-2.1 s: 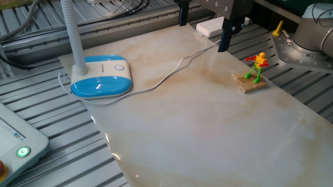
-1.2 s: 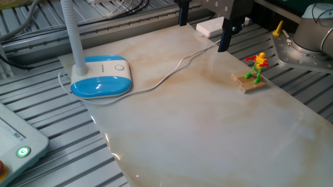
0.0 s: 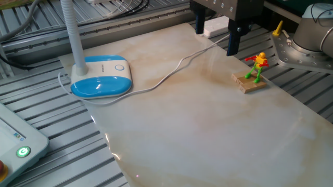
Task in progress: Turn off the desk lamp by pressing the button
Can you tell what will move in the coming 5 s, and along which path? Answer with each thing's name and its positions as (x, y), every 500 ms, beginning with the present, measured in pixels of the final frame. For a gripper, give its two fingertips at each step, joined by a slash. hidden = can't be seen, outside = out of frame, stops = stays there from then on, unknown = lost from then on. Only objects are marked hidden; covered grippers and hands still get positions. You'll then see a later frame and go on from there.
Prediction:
gripper: (216, 41)/(210, 36) (218, 40)/(210, 35) (214, 36)/(206, 32) (207, 35)/(204, 34) (214, 40)/(197, 31) (218, 41)/(193, 28) (217, 40)/(192, 28) (212, 38)/(195, 30) (212, 43)/(196, 34) (204, 45)/(191, 35) (198, 42)/(184, 32)

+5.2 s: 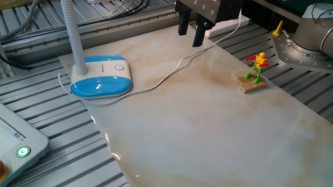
gripper: (195, 41)/(182, 31) (188, 37)/(166, 22) (177, 31)/(154, 17) (167, 22)/(144, 9) (154, 15)/(139, 7) (151, 16)/(137, 8) (163, 19)/(142, 9) (159, 18)/(141, 6) (154, 17)/(138, 4) (151, 16)/(134, 4) (148, 12)/(132, 1)

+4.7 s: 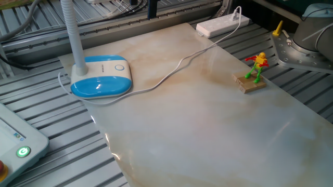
gripper: (150, 14)/(133, 2) (147, 10)/outside (143, 5)/outside (136, 8)/outside (135, 11)/(117, 2) (135, 11)/(117, 2) (141, 10)/(123, 1) (141, 10)/(123, 1) (141, 10)/(123, 1) (134, 16)/(116, 6) (130, 26)/(112, 17)

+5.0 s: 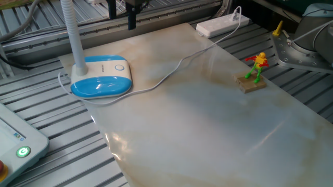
gripper: (130, 26)/(112, 17) (133, 37)/(115, 27) (133, 45)/(116, 35) (132, 51)/(115, 41) (135, 57)/(118, 47) (135, 59)/(118, 49) (136, 56)/(119, 46) (141, 54)/(124, 44) (141, 54)/(125, 44) (140, 59)/(123, 49) (138, 64)/(122, 54)

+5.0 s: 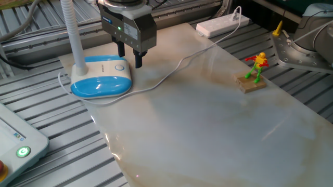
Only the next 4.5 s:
gripper: (138, 65)/(122, 55) (136, 70)/(120, 59) (134, 74)/(119, 63) (136, 78)/(121, 67) (140, 77)/(124, 67) (138, 72)/(122, 62) (141, 67)/(126, 56) (148, 70)/(137, 58) (149, 72)/(138, 59) (148, 73)/(138, 59)

